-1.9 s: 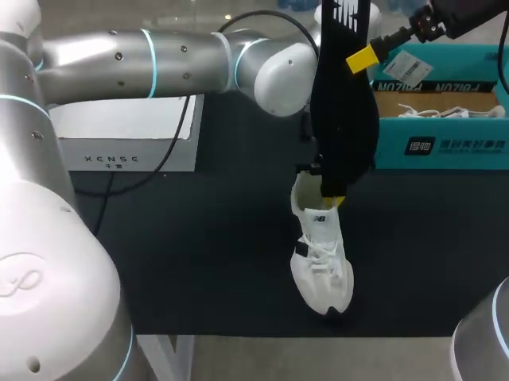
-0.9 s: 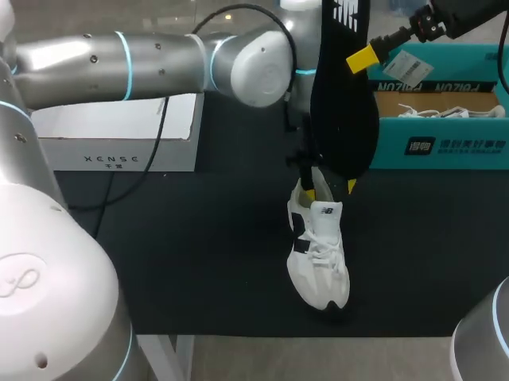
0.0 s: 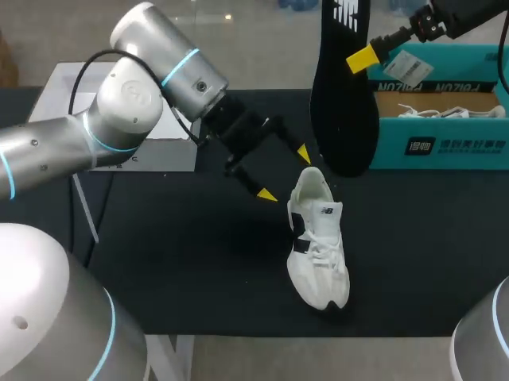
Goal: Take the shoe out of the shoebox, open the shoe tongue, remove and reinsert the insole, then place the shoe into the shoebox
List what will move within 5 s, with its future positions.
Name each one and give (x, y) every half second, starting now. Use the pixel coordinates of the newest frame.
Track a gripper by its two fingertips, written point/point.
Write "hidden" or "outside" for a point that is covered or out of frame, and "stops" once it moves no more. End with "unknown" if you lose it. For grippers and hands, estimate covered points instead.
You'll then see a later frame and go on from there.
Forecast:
black and blue insole: (344, 86) (344, 86) (344, 86) (344, 86) (344, 86) (344, 86) (344, 86) (344, 86) (344, 86) (349, 118) (349, 139)
robot's left gripper: (306, 167)/(277, 199) (311, 156)/(297, 198) (298, 133)/(299, 178) (300, 116)/(299, 162) (301, 112)/(301, 157) (301, 112)/(300, 157) (322, 107)/(323, 151) (326, 92)/(326, 133) (306, 89)/(304, 132) stops
robot's right gripper: (350, 69)/(350, 69) (350, 69)/(350, 69) (350, 69)/(350, 69) (350, 69)/(350, 69) (350, 69)/(350, 69) (350, 69)/(350, 69) (350, 69)/(350, 69) (350, 69)/(350, 69) (350, 69)/(350, 69) (357, 98)/(357, 98) (357, 147)/(357, 148)

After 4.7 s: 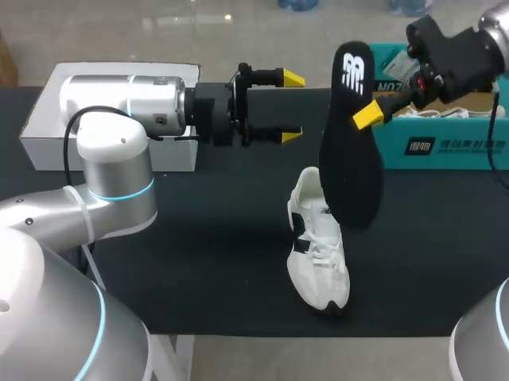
black and blue insole: (352, 139) (347, 140) (339, 139) (318, 130) (317, 129) (317, 129) (313, 136) (310, 142) (311, 145) (312, 149) (313, 152)
robot's left gripper: (304, 86)/(302, 129) (304, 86)/(302, 129) (302, 97)/(299, 136) (307, 107)/(304, 145) (311, 119)/(310, 135) (310, 128)/(310, 129) (303, 137)/(302, 138) (304, 139)/(304, 141) (305, 146)/(305, 147) stops
robot's right gripper: (357, 126)/(357, 126) (361, 143)/(361, 144) (342, 122)/(342, 123) (320, 114)/(320, 115) (319, 113)/(319, 114) (317, 113)/(316, 118) (339, 101)/(346, 119) (342, 104)/(362, 108) (352, 121)/(379, 111) (351, 121)/(382, 106) (349, 120)/(381, 107)

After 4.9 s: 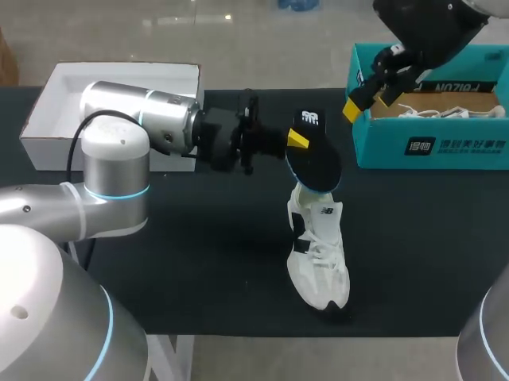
black and blue insole: (313, 152) (314, 155) (305, 162) (301, 160) (298, 157) (297, 152) (302, 138) (304, 136) (304, 138) stops
robot's left gripper: (308, 148)/(307, 149) (308, 152)/(308, 153) (298, 160)/(298, 162) (296, 158)/(296, 159) (298, 155)/(298, 156) (287, 151)/(286, 153) (299, 136)/(299, 137) stops

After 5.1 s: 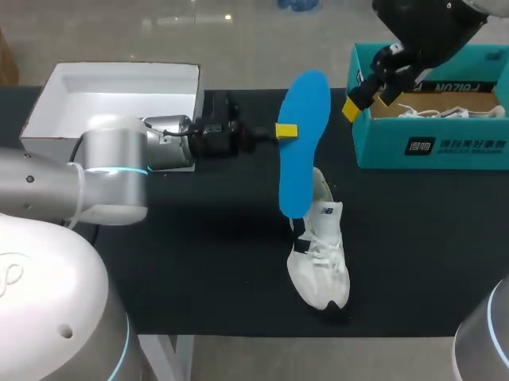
black and blue insole: (302, 141) (308, 134) (309, 134) (309, 134) (309, 134) (310, 132) (305, 127) (297, 133) (297, 144) stops
robot's left gripper: (297, 131)/(297, 131) (304, 124)/(304, 123) (306, 124)/(305, 124) (306, 124)/(306, 124) (306, 124)/(306, 124) (306, 124)/(306, 124) (301, 115)/(301, 115) (291, 134)/(291, 135) (292, 145)/(292, 146) (293, 143)/(293, 144) (289, 142)/(289, 143)
robot's right gripper: (349, 120)/(381, 106) (349, 119)/(381, 106) (349, 119)/(381, 106) (341, 122)/(385, 111) (332, 135)/(375, 123) stops

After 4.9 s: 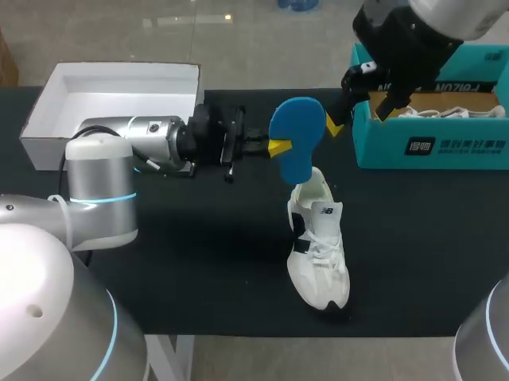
black and blue insole: (297, 137) (293, 175) (295, 183) (294, 182) (293, 180) (294, 172) (298, 155) (300, 144) stops
robot's left gripper: (291, 141)/(291, 142) (287, 175)/(287, 177) (290, 181)/(290, 183) (291, 178)/(291, 180) (287, 178)/(287, 180) (294, 173)/(294, 174) (295, 148)/(294, 149) stops
robot's right gripper: (332, 134)/(376, 122) (332, 134)/(376, 121) (332, 134)/(375, 121) (332, 134)/(375, 121) (332, 134)/(375, 121) (332, 133)/(375, 121) (332, 133)/(375, 121) (332, 133)/(375, 121) (338, 127)/(372, 122) (353, 127)/(371, 133) (356, 127)/(361, 139)

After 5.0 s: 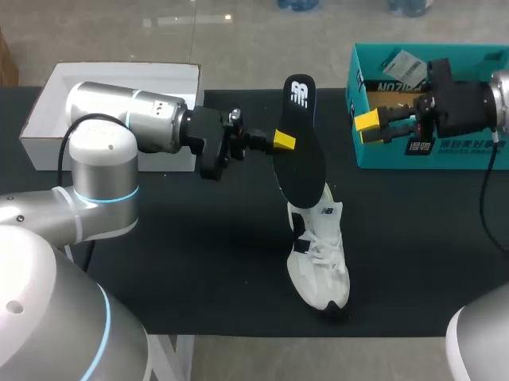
black and blue insole: (300, 144) (300, 144) (300, 144) (300, 144) (300, 142) (304, 138) (310, 135) stops
robot's left gripper: (294, 146)/(294, 147) (294, 146)/(294, 147) (294, 146)/(294, 147) (294, 146)/(294, 147) (294, 146)/(294, 147) (294, 146)/(294, 147) (278, 141)/(273, 165) (264, 137)/(255, 175) (264, 137)/(255, 175) (243, 148)/(224, 189) (230, 161)/(207, 203)
robot's right gripper: (356, 127)/(361, 139) (329, 124)/(333, 137) (311, 127)/(313, 140) (304, 134)/(306, 145) (304, 140)/(304, 142) (303, 139)/(303, 140) (314, 139)/(314, 139) (317, 132)/(318, 133) stops

